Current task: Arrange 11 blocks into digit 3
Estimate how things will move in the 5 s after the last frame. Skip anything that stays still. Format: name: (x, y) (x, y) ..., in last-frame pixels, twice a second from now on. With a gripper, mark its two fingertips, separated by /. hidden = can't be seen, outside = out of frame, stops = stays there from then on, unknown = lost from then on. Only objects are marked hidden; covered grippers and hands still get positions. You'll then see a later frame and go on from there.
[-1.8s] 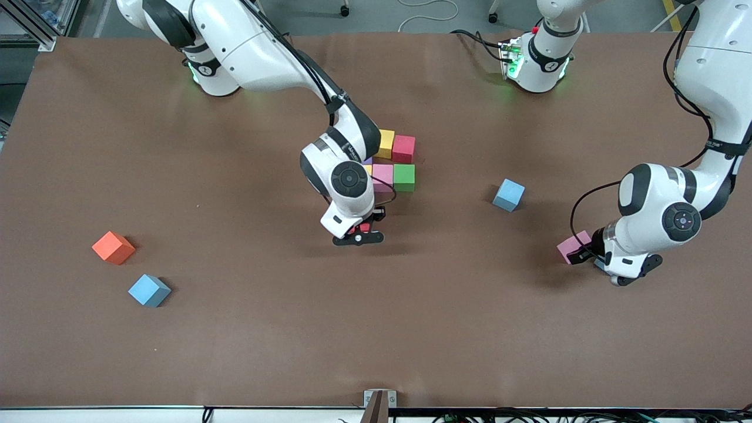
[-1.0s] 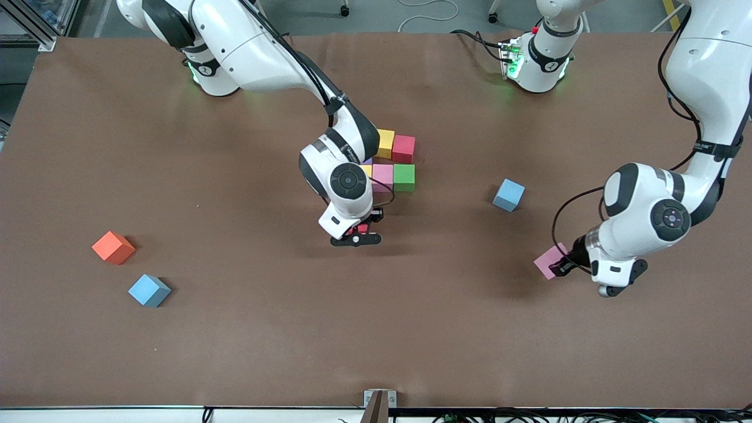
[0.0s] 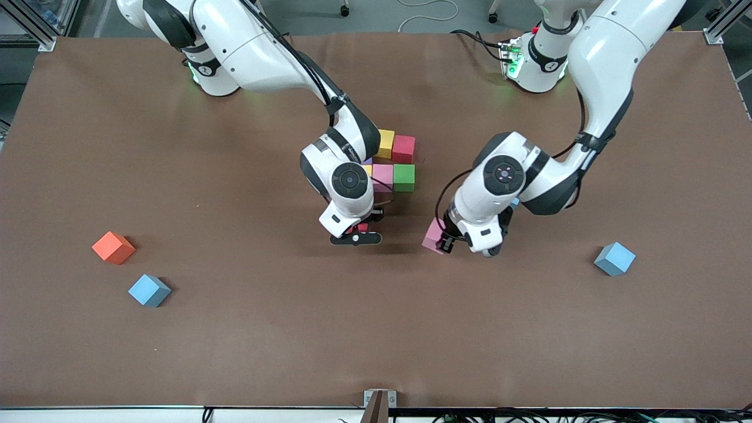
pink block: (437, 236) (412, 226) (405, 227) (403, 227) (400, 224) (399, 222) (398, 222) (396, 222) (389, 219) (384, 222) (381, 221)
robot's left gripper: (441, 246)/(447, 230) (416, 235)/(420, 218) (411, 237)/(412, 219) (409, 235)/(409, 218) (405, 232)/(405, 215) (403, 230)/(403, 213) (403, 230)/(403, 213) (402, 231)/(402, 214) (394, 226)/(395, 209) (388, 231)/(388, 214) (385, 230)/(385, 213)
robot's right gripper: (350, 222)/(367, 221) (351, 220)/(368, 220) (352, 219)/(369, 218) (352, 218)/(369, 218) (351, 216)/(368, 216) (351, 216)/(368, 216) (343, 215)/(374, 214) (341, 219)/(373, 216) (307, 232)/(341, 231) (227, 245)/(263, 252) (136, 233)/(175, 236)

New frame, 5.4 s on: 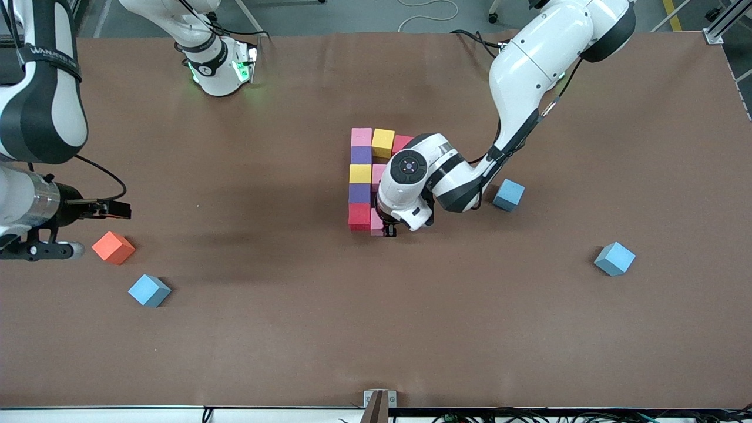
robot's left gripper: (386, 230)/(385, 214) (386, 230)/(386, 213) (388, 229)/(387, 212) (385, 226)/(385, 210) (384, 226)/(384, 209) (384, 232)/(384, 202) (386, 228)/(387, 197) (441, 222)/(450, 189) (501, 227)/(509, 194) (499, 212)/(508, 181) (495, 196)/(505, 168)
robot's right gripper: (85, 215)/(128, 215) (58, 192)/(103, 194) (11, 181)/(62, 183) (1, 182)/(55, 183) (10, 174)/(63, 174) (24, 178)/(75, 178) (24, 174)/(74, 174) (24, 175)/(72, 175) (12, 153)/(62, 153) (4, 124)/(56, 123) (18, 129)/(69, 127)

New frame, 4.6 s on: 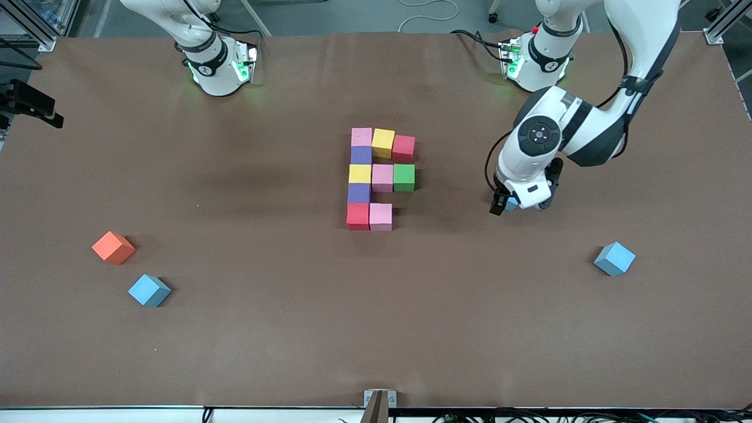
light blue block: (509, 195) (509, 195) (509, 195) (509, 195) (509, 195) (509, 196) (507, 206) (453, 208) (419, 213) (408, 216) (406, 216)
robot's left gripper: (496, 207)/(505, 177) (495, 195)/(506, 167) (500, 199)/(512, 171) (510, 206)/(521, 179) (505, 205)/(517, 179) (504, 205)/(516, 181) (506, 215)/(513, 198) (454, 217)/(457, 198) (417, 221)/(416, 202) (408, 224)/(406, 206) (407, 225)/(407, 206)
robot's right gripper: (9, 124)/(61, 123) (18, 129)/(68, 128) (19, 131)/(70, 129) (20, 131)/(71, 128) (20, 130)/(72, 128) (21, 130)/(72, 128) (19, 129)/(70, 127) (23, 125)/(73, 126) stops

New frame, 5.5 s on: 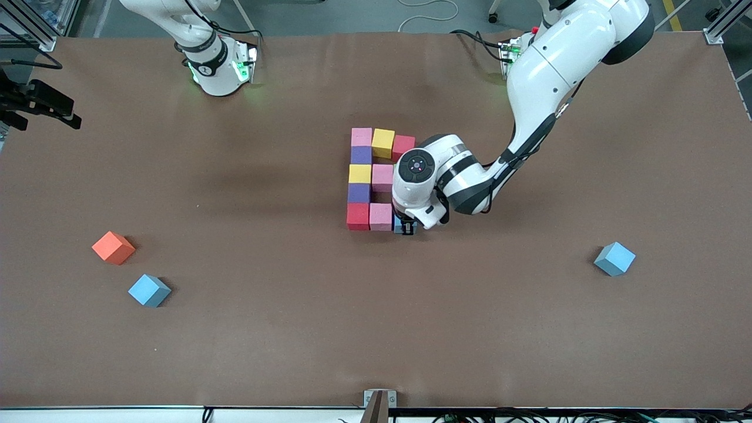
robot's left gripper: (406, 229)/(405, 211) (405, 229)/(405, 210) (400, 227)/(400, 208) (400, 227)/(400, 208) (398, 233)/(399, 203) (419, 225)/(429, 191) (521, 209)/(551, 180) (604, 183)/(651, 164) (665, 140)/(719, 133) (639, 112)/(692, 108) (637, 111)/(688, 108)

